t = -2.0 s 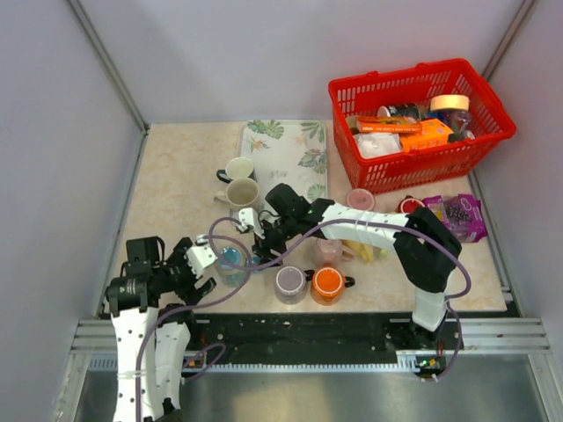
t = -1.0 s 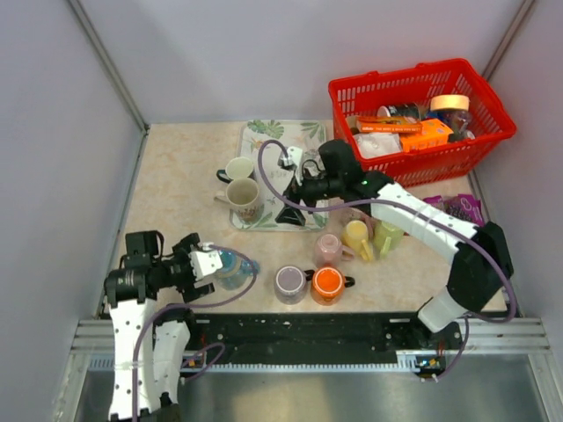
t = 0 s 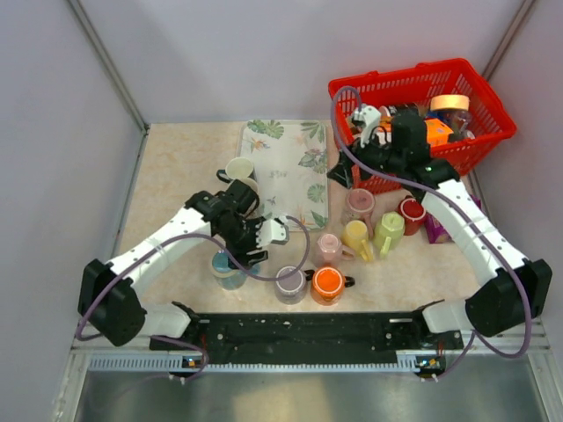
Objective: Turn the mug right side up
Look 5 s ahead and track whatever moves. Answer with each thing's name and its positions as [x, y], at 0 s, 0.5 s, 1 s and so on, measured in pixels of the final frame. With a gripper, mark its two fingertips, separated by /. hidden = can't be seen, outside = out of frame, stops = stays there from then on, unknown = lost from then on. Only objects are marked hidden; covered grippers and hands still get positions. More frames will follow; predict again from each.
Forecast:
blue mug with yellow interior: [230, 270] [222, 267] [213, 265] [206, 265] [205, 265] [205, 265] [206, 265] [218, 266] [218, 254] [225, 231] [237, 204]
robot's left gripper: [248, 249]/[249, 269] [250, 258]/[251, 263] [227, 246]/[231, 249] [204, 241]/[209, 241] [188, 254]/[200, 242] [154, 211]/[168, 209] [181, 230]/[182, 250] [203, 257]/[202, 266] [205, 263]/[205, 268] [202, 208]/[205, 213] [228, 199]/[229, 199]
robot's right gripper: [328, 174]/[347, 157] [342, 163]/[363, 148] [343, 162]/[364, 148] [342, 161]/[363, 147] [341, 161]/[362, 147] [339, 164]/[359, 150] [339, 175]/[358, 160] [340, 175]/[358, 158] [336, 175]/[353, 159] [304, 198]/[314, 167] [276, 201]/[280, 169]

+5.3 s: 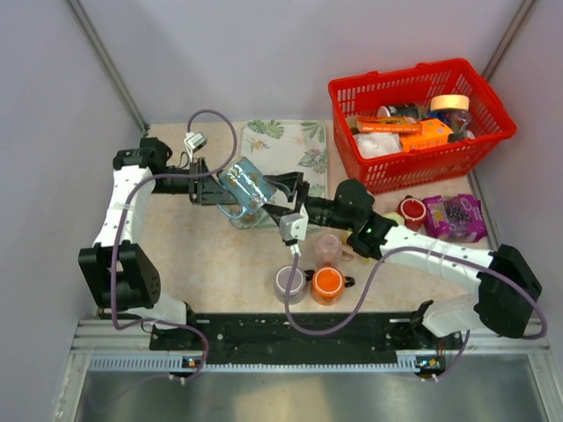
blue mug with yellow interior: [245, 186] [250, 196] [254, 213] [261, 240] [254, 255] stops
robot's left gripper: [235, 201]/[236, 200] [246, 210]/[246, 205] [209, 198]/[225, 208] [133, 185]/[167, 181] [116, 190]/[152, 183] [166, 174]/[198, 194] [215, 220]/[223, 253] [230, 260]/[230, 282] [229, 240]/[226, 264] [237, 244]/[233, 262] [237, 255]/[235, 261]
robot's right gripper: [261, 203]/[263, 178] [261, 179]/[262, 177] [271, 200]/[271, 197] [251, 232]/[252, 229] [257, 244]/[257, 241] [258, 234]/[261, 215] [318, 186]/[334, 163] [328, 189]/[346, 169] [330, 188]/[348, 168] [333, 190]/[351, 170] [335, 190]/[353, 170]

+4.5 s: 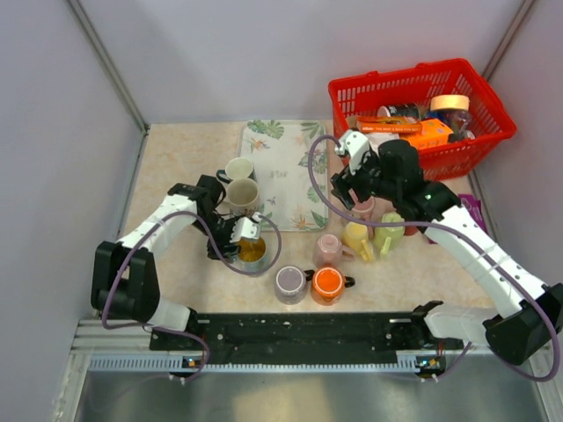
blue mug with yellow interior: [251, 255] [252, 255] [262, 198] [265, 138] [251, 139] [248, 148] [250, 153] [247, 152] stops
robot's left gripper: [237, 245]/[233, 262] [237, 255]/[235, 261] [245, 211]/[245, 217] [251, 131]/[253, 137] [233, 144]/[234, 149] [234, 153]/[235, 157] [238, 156]/[239, 161] [231, 155]/[232, 161] [226, 137]/[229, 147] [230, 116]/[240, 126] [227, 132]/[241, 136]
robot's right gripper: [333, 190]/[351, 170] [335, 190]/[353, 170] [337, 187]/[355, 167] [341, 160]/[362, 141] [339, 175]/[358, 157] [336, 172]/[354, 155] [337, 171]/[354, 153] [335, 172]/[352, 155] [336, 175]/[353, 157] [333, 180]/[350, 163] [333, 180]/[350, 163]

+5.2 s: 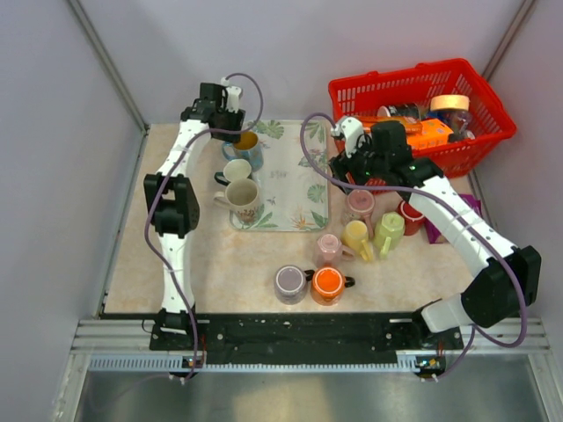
lavender mug with black handle: [291, 285] [291, 285] [291, 285] [291, 285] [291, 285] [291, 285] [291, 285] [291, 285] [291, 285] [290, 285] [278, 283]
robot's left gripper: [225, 136]/[239, 140] [224, 145]/[238, 148] [225, 147]/[236, 152] [234, 142]/[237, 143] [237, 142]/[237, 142] [232, 148]/[232, 148] [217, 139]/[242, 144] [164, 137]/[199, 142] [197, 218]/[225, 223] [180, 227]/[210, 231] [154, 227]/[187, 224]
robot's right gripper: [333, 180]/[350, 163] [333, 187]/[349, 170] [333, 188]/[350, 172] [333, 188]/[350, 172] [334, 193]/[350, 177] [334, 194]/[351, 178] [333, 196]/[351, 179] [326, 215]/[344, 190] [319, 243]/[328, 213] [311, 256]/[312, 224] [297, 287]/[288, 257]

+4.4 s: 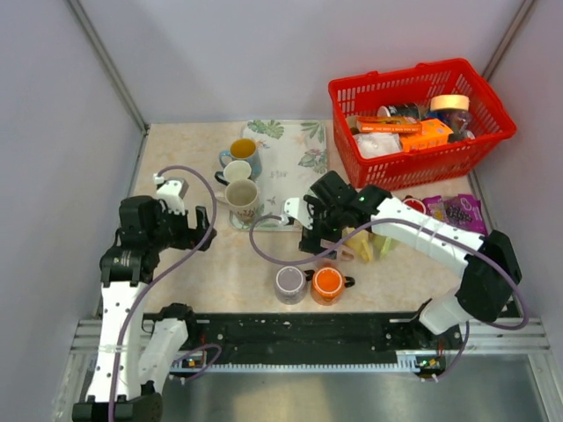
lavender mug with black handle: [291, 285] [280, 283] [268, 281] [259, 279] [249, 276] [245, 277] [245, 277] [245, 277] [235, 268] [230, 263] [230, 263]
robot's left gripper: [185, 226]/[215, 231] [155, 227]/[189, 225] [147, 223]/[181, 219] [135, 225]/[170, 214] [154, 239]/[183, 223] [180, 260]/[203, 243] [215, 276]/[234, 261] [220, 274]/[234, 267] [216, 261]/[224, 257] [190, 212]/[207, 208] [229, 247]/[250, 243]
robot's right gripper: [317, 255]/[319, 223] [297, 285]/[289, 254] [272, 285]/[266, 260] [253, 276]/[255, 245] [265, 277]/[266, 249] [269, 298]/[270, 273] [296, 236]/[304, 208] [308, 229]/[318, 201] [311, 226]/[321, 197] [314, 228]/[324, 199] [319, 226]/[330, 198]

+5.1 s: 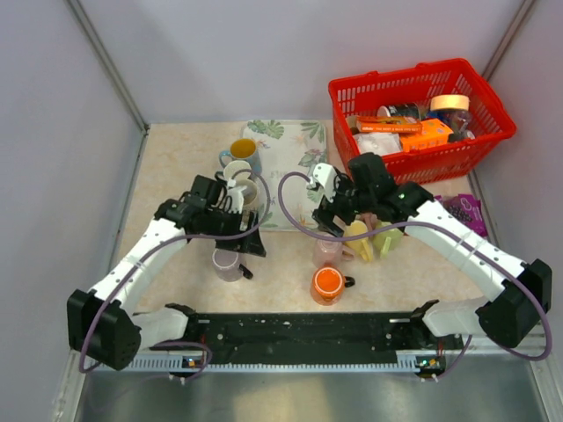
lavender mug with black handle: [230, 263] [230, 263] [218, 264] [204, 264] [203, 264] [203, 263] [203, 263] [203, 248] [203, 236] [200, 228] [196, 221]
robot's left gripper: [244, 251]/[264, 253] [254, 260]/[275, 269] [237, 261]/[253, 278] [209, 240]/[228, 264] [171, 234]/[201, 236] [175, 238]/[199, 238] [186, 254]/[191, 256] [192, 212]/[196, 216] [169, 207]/[195, 208] [187, 246]/[203, 242] [192, 241]/[196, 240]
robot's right gripper: [320, 227]/[330, 199] [323, 223]/[334, 195] [332, 202]/[347, 175] stops

